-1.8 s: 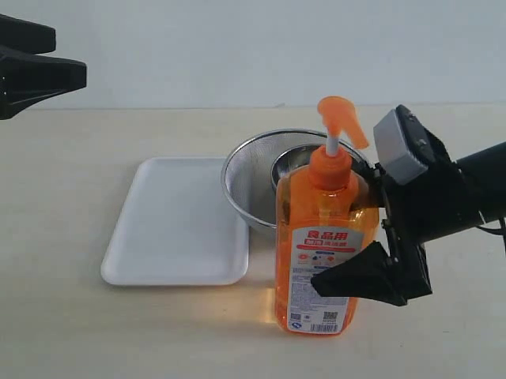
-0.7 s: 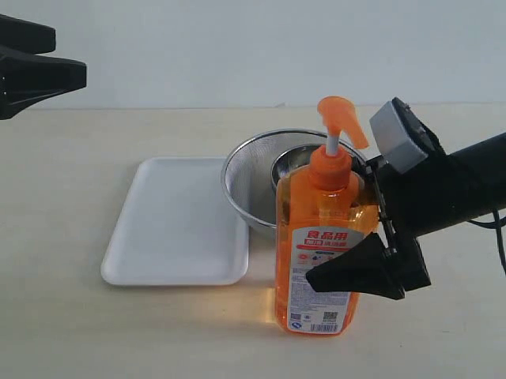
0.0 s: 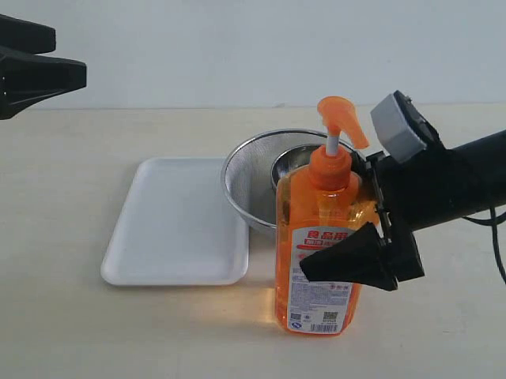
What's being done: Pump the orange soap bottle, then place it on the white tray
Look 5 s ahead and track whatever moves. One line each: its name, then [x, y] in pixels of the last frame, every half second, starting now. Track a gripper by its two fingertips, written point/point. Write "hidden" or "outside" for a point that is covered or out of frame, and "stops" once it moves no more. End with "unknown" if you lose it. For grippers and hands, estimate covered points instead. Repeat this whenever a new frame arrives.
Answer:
orange soap pump bottle: [325, 233] [325, 233] [324, 233] [322, 239] [323, 259] [323, 260] [326, 252] [328, 244] [330, 236] [353, 195] [375, 154]
robot's right gripper: [306, 269]/[307, 202] [305, 262]/[311, 200] [303, 258]/[313, 200] [309, 269]/[308, 223] [312, 276]/[309, 230] [313, 276]/[309, 231] [312, 275]/[309, 231] [310, 270]/[308, 228] [315, 248]/[314, 198] [321, 232]/[320, 178] [331, 178]/[348, 128]

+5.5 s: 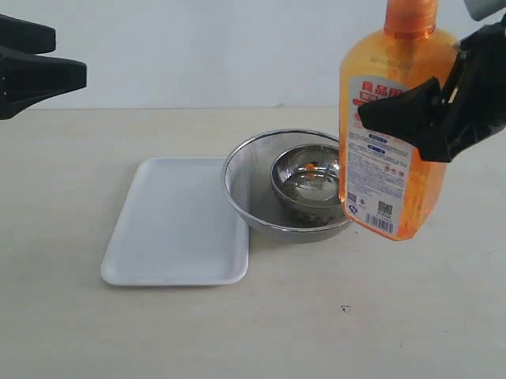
orange soap pump bottle: [397, 113] [415, 102] [444, 87] [477, 78] [481, 78] [450, 81] [424, 101] [409, 115] [406, 123] [404, 129] [404, 130]
robot's right gripper: [369, 105]/[409, 67] [386, 90]/[432, 54] [405, 76]/[455, 43] [458, 44]/outside [446, 62]/[502, 44] [403, 64]/[454, 27] [385, 91]/[434, 59] [373, 99]/[421, 74] [370, 109]/[419, 89] [368, 113]/[416, 90] [368, 114]/[415, 90]

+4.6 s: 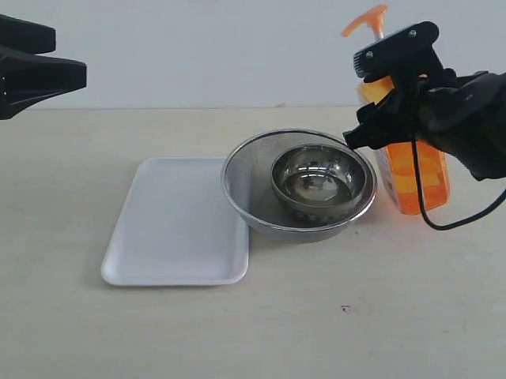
robot's left gripper: [56, 38]/[85, 72] [56, 38]/[85, 72] [59, 36]/[86, 70] [61, 34]/[87, 68] [68, 28]/[70, 30] [94, 6]/[96, 8] [175, 13]/[177, 14] [270, 13]/[272, 15] outside [360, 12]/[362, 13] [353, 18]/[355, 19]

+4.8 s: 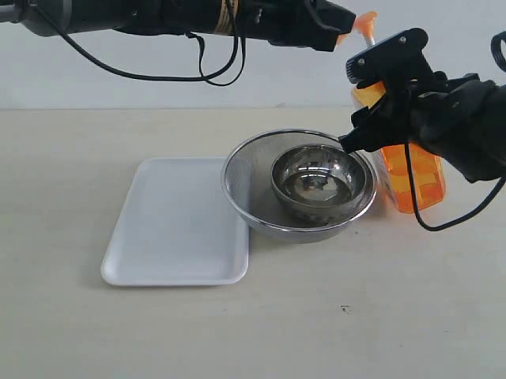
robot's left gripper: [353, 17]/[356, 18] [353, 33]/[355, 34] outside outside outside outside outside outside outside stops
robot's right gripper: [362, 119]/[407, 95] [362, 119]/[407, 95] [361, 120]/[406, 96] [358, 122]/[402, 97] [358, 123]/[401, 97] [355, 124]/[398, 98] [354, 125]/[396, 99] stops

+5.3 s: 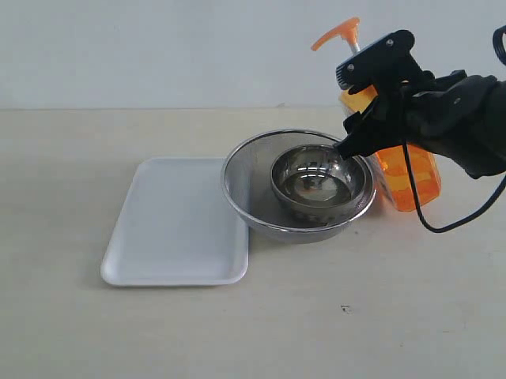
robot's left gripper: outside outside outside/[340, 1] outside [346, 9]/[349, 11] [346, 8]/[348, 11] [345, 15]/[347, 17] [344, 17]/[347, 20] [345, 22]/[347, 24] [341, 26]/[344, 28] [337, 27]/[340, 29]
robot's right gripper: [352, 126]/[394, 100] [351, 127]/[393, 100] [350, 129]/[391, 102] [348, 130]/[389, 102] [347, 131]/[387, 103] [347, 131]/[387, 103] [346, 132]/[386, 103] stops

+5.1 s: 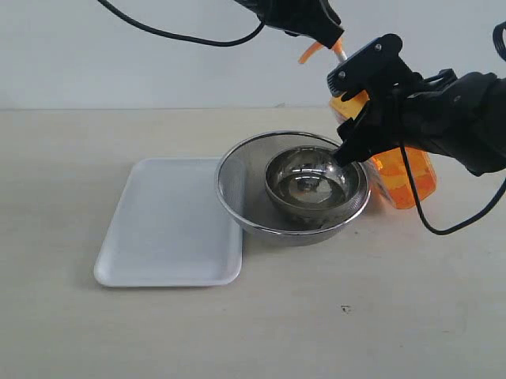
robot's left gripper: [338, 27]/[340, 29] [347, 29]/[349, 31] [347, 31]/[349, 33] [346, 33]/[349, 35] [349, 37]/[351, 39] [356, 43]/[359, 45] stops

